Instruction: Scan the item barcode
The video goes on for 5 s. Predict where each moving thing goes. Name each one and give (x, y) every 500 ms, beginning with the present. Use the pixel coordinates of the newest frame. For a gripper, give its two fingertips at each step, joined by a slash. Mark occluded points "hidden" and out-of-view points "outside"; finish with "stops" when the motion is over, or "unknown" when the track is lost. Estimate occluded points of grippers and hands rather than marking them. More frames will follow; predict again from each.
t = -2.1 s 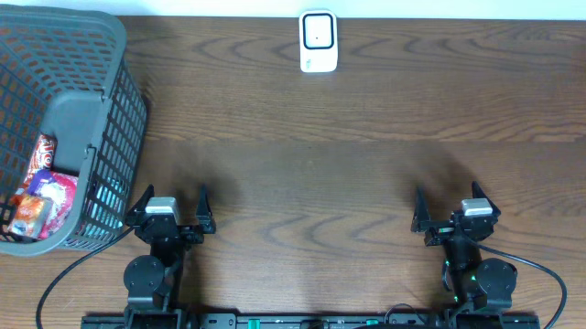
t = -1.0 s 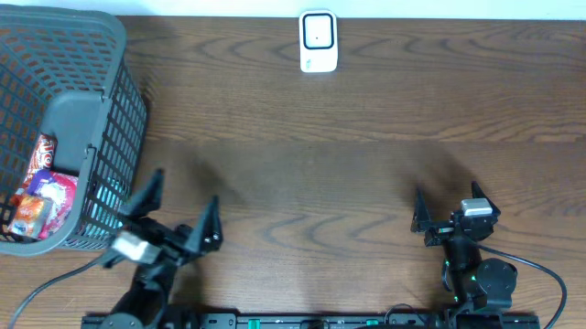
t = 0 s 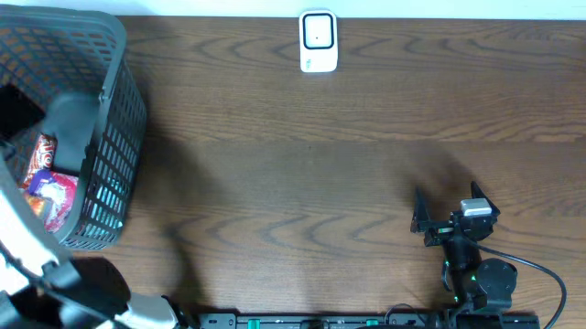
pink and purple packet: (50, 202) (50, 202) (50, 202) (41, 173) (47, 58) (245, 59) (343, 149) stops
small orange packet: (30, 216) (30, 217) (30, 218) (32, 220) (40, 222) (39, 223) (39, 223) (39, 223) (39, 223) (39, 223) hidden
left gripper: (11, 86)/(43, 114) (34, 130)/(54, 152) (57, 174)/(66, 190) (48, 151)/(54, 163) (44, 51)/(51, 66) (237, 48)/(243, 66) (330, 104)/(330, 130) (238, 96)/(244, 119) (129, 139)/(141, 161) (41, 177)/(58, 196) (40, 194)/(55, 205)

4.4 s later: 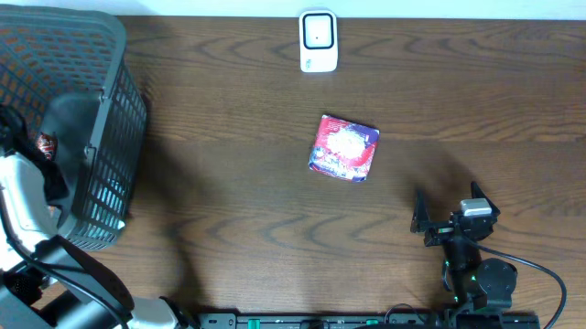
small orange packet: (39, 223) hidden hidden hidden hidden hidden (299, 140) stops
left gripper: (41, 174)/(59, 194) (40, 191)/(56, 203) (38, 208)/(53, 212) (77, 65)/(94, 85) (204, 67)/(216, 88) (294, 118)/(308, 122) (291, 53)/(293, 84) (119, 95)/(138, 123) (51, 127)/(73, 150) (54, 153)/(69, 168) (49, 157)/(58, 167)

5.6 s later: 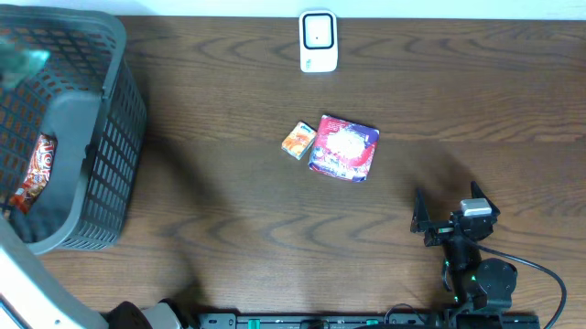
teal pouch: (18, 62) (211, 53) (252, 114) (267, 138) stops
red candy bar: (36, 172) (36, 172) (36, 172) (36, 172) (36, 172) (36, 172) (36, 172) (36, 172) (38, 152) (47, 63) (68, 22)
left gripper: (2, 57)/(7, 69) (198, 40)/(203, 55) (242, 102)/(260, 105) (186, 110)/(207, 119) (61, 83)/(82, 107) (32, 133)/(51, 147) (30, 158)/(49, 166) (30, 169)/(48, 175) (36, 152)/(45, 156) (40, 70)/(53, 75) (63, 29)/(77, 34)

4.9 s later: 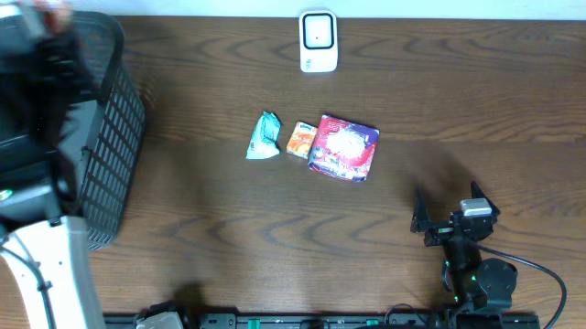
pink and purple packet: (343, 148) (343, 148) (343, 148) (343, 148) (343, 148) (343, 148) (343, 148) (343, 148) (343, 148) (354, 141) (388, 121)
red candy bar: (53, 14) (129, 55) (206, 97) (282, 138) hidden hidden hidden (282, 138) stops
left gripper: (48, 22)/(62, 26) (125, 57)/(137, 65) (203, 91)/(212, 105) (280, 126)/(287, 144) (293, 132)/(298, 155) (306, 138)/(308, 167) (303, 136)/(304, 169) (260, 116)/(267, 150) stops
right gripper: (418, 188)/(474, 182) (418, 188)/(474, 182) (418, 188)/(474, 182) (418, 188)/(474, 182) (413, 192)/(460, 181) (407, 195)/(446, 180) (405, 188)/(442, 173) (402, 153)/(429, 147) (381, 150)/(373, 142) (381, 152)/(369, 141) (398, 127)/(392, 119)

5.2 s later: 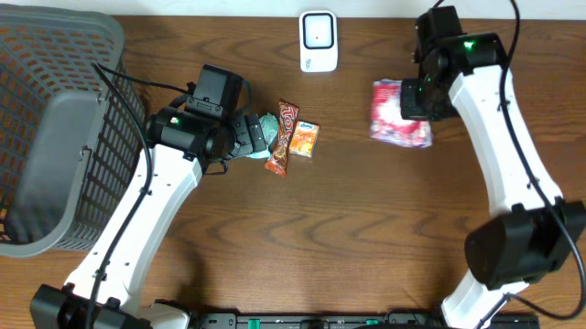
pink and purple packet: (401, 113) (414, 135) (387, 138) (371, 134) (385, 127) (417, 119) (388, 126) (357, 133) (355, 122) (360, 47) (412, 34)
right gripper: (405, 117)/(402, 110) (397, 138)/(381, 134) (396, 122)/(384, 119) (399, 112)/(392, 109) (406, 124)/(401, 120) (415, 129)/(407, 122) (379, 117)/(370, 102) (359, 124)/(349, 108) (371, 135)/(359, 128) (371, 63)/(361, 59) (423, 52)/(414, 45)

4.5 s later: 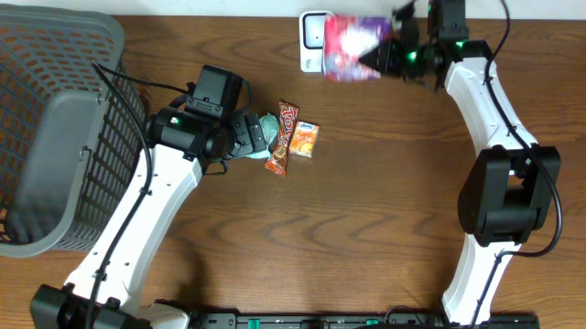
pink and purple packet: (356, 48) (409, 35) (449, 32) (463, 48) (468, 46) (470, 46) (472, 46) (475, 47) (482, 48) (493, 50) (497, 52)
right gripper: (367, 64)/(358, 59) (419, 53)/(411, 46) (464, 49)/(455, 31) (488, 58)/(478, 13) (407, 68)/(398, 48) (400, 66)/(397, 51) (436, 62)/(431, 41) (473, 62)/(464, 35) (463, 70)/(456, 54) (476, 78)/(471, 62) (429, 84)/(421, 72)

